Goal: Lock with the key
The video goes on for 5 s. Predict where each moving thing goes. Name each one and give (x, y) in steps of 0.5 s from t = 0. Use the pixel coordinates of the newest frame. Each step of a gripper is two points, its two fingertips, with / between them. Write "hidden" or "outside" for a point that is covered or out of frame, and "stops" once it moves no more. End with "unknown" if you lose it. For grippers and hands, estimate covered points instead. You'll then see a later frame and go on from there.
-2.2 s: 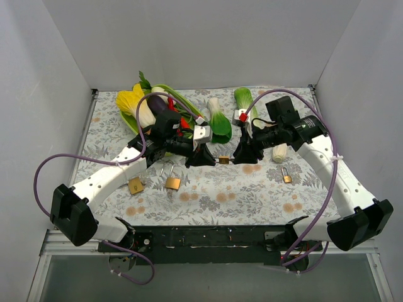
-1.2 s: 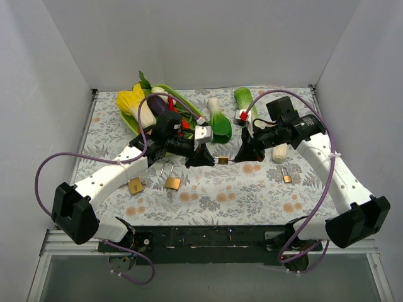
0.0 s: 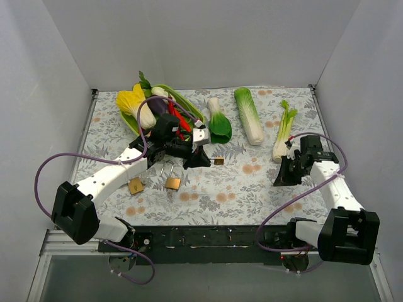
small brass padlock: (217, 162) (216, 162) (216, 162) (217, 162) (220, 164) (225, 166) (225, 167) hidden hidden hidden hidden
robot's left gripper: (211, 164)/(211, 165) (210, 164)/(210, 165) (210, 164)/(210, 165) (210, 165)/(210, 166) (216, 167)/(216, 168) (220, 171)/(220, 171) (218, 173)/(219, 173) (218, 174)/(219, 174) (218, 173)/(219, 173) (219, 172)/(219, 173) (201, 158)/(211, 163)
robot's right gripper: (275, 184)/(275, 184) (275, 178)/(275, 178) (275, 179)/(275, 179) (270, 179)/(276, 181) (259, 159)/(274, 156) (233, 176)/(238, 154) (225, 177)/(226, 159) (223, 174)/(223, 160) (223, 173)/(224, 161) (224, 172)/(224, 162) (230, 171)/(234, 163)

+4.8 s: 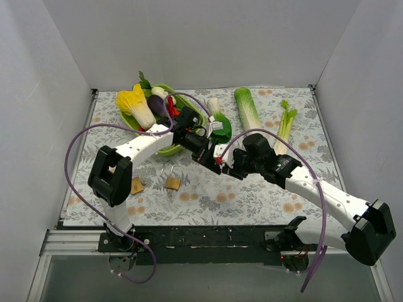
robot's left gripper: (213, 169)/(221, 172) (178, 127)/(196, 133) (175, 131)/(194, 135) (174, 133)/(193, 138) (172, 133)/(191, 137) (160, 133)/(176, 134) (137, 155)/(151, 159) (160, 161)/(163, 182) (169, 174)/(162, 192) (174, 176)/(166, 192) (174, 182)/(169, 191)
robot's right gripper: (225, 171)/(227, 162) (253, 175)/(261, 173) (260, 182)/(268, 181) (258, 180)/(266, 180) (255, 179)/(267, 180) (247, 166)/(265, 167) (247, 146)/(267, 140) (237, 157)/(252, 148) (236, 161)/(250, 151) (235, 159)/(250, 150) (235, 157)/(249, 148)

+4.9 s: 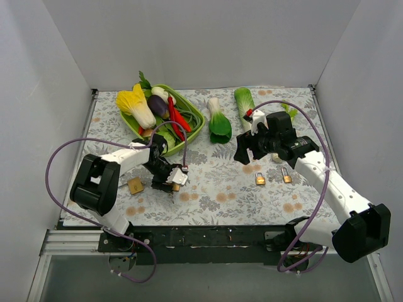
large long-shackle brass padlock: (173, 182) (180, 178) (200, 155) (210, 146) (212, 145) (212, 146) (213, 147) (213, 148) (213, 150) (210, 164) (207, 172)
silver keys on a ring: (171, 197) (179, 189) (203, 167) (218, 156) (221, 154) (221, 155) (221, 157) (222, 158) (224, 160) (225, 171) (223, 179)
robot's left gripper: (174, 181)/(169, 192) (181, 176)/(179, 186) (198, 152)/(203, 160) (211, 147)/(217, 155) (212, 146)/(219, 153) (211, 147)/(218, 154) (211, 150)/(218, 157) (212, 148)/(219, 156) (210, 147)/(219, 159) (187, 146)/(191, 167) (201, 172)/(198, 189)
robot's right gripper: (235, 157)/(249, 148) (234, 156)/(249, 149) (230, 152)/(244, 149) (219, 146)/(230, 148) (216, 149)/(224, 151) (216, 150)/(222, 153) (216, 147)/(223, 150) (213, 150)/(220, 153) (215, 153)/(216, 153) (217, 165)/(218, 165) (212, 174)/(212, 174)

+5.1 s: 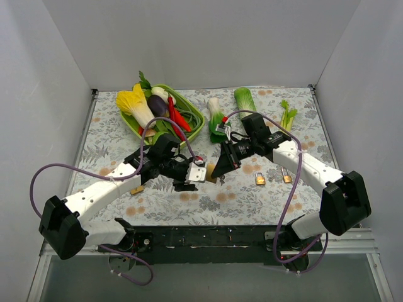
large long-shackle brass padlock: (207, 173) (206, 176) (205, 181) (208, 176) (210, 174) (211, 172) (210, 171) (210, 170) (209, 169) (209, 170) (210, 172)
robot's left gripper: (201, 175)/(198, 189) (200, 180)/(199, 182) (198, 182)/(198, 184) (202, 179)/(202, 181) (205, 178)/(205, 180) (206, 173)/(206, 180) (191, 166)/(193, 182) (194, 171)/(195, 177) (196, 176)/(197, 178) (198, 177)/(198, 179) (200, 179)/(201, 181)
robot's right gripper: (211, 175)/(212, 175) (211, 177)/(212, 176) (218, 158)/(223, 149) (221, 181)/(222, 165) (216, 183)/(216, 173) (214, 179)/(214, 176) (215, 178)/(216, 175) (214, 176)/(214, 173) (213, 175)/(213, 172) (212, 177)/(213, 174) (211, 180)/(212, 178)

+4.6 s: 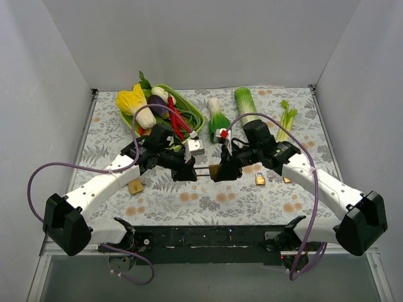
robot's left gripper: (198, 177)/(199, 179) (200, 179)/(200, 181) (199, 180)/(199, 182) (201, 182)/(201, 184) (202, 183)/(202, 185) (203, 183)/(204, 185) (202, 183)/(203, 185) (201, 184)/(203, 186) (204, 186)/(205, 189) (209, 178)/(209, 179) (205, 177)/(205, 179)
robot's right gripper: (212, 179)/(212, 176) (212, 181)/(212, 178) (216, 182)/(216, 179) (216, 181)/(216, 178) (216, 180)/(216, 177) (214, 181)/(215, 178) (212, 183)/(212, 180) (209, 184)/(210, 182) (211, 186)/(211, 183) (212, 180)/(212, 177) (220, 184)/(220, 170)

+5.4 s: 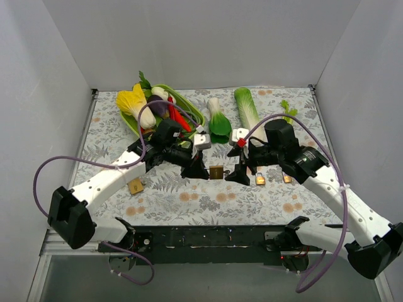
large long-shackle brass padlock: (212, 172) (214, 170) (208, 170) (205, 171) (205, 173) (205, 172) (202, 175) (197, 176) (195, 177) (195, 179) (198, 179)
silver keys on a ring: (227, 173) (229, 173) (223, 174) (220, 173) (219, 177) (219, 176) (224, 178) (241, 176) (245, 186) (244, 179) (242, 177)
robot's left gripper: (209, 176)/(209, 177) (213, 176)/(213, 177) (204, 174)/(204, 175) (202, 175)/(201, 176) (201, 176)/(201, 178) (201, 176)/(201, 177) (198, 178)/(198, 180) (194, 180)/(194, 181) (192, 181)/(192, 183) (192, 183)/(192, 184) (196, 184)/(196, 185)
robot's right gripper: (224, 178)/(227, 156) (221, 180)/(220, 156) (223, 183)/(223, 165) (221, 179)/(221, 174) (222, 173)/(223, 168) (219, 175)/(219, 172) (227, 175)/(227, 175) (243, 176)/(243, 176) (247, 185)/(247, 185) (247, 179)/(247, 179) (240, 168)/(250, 164)

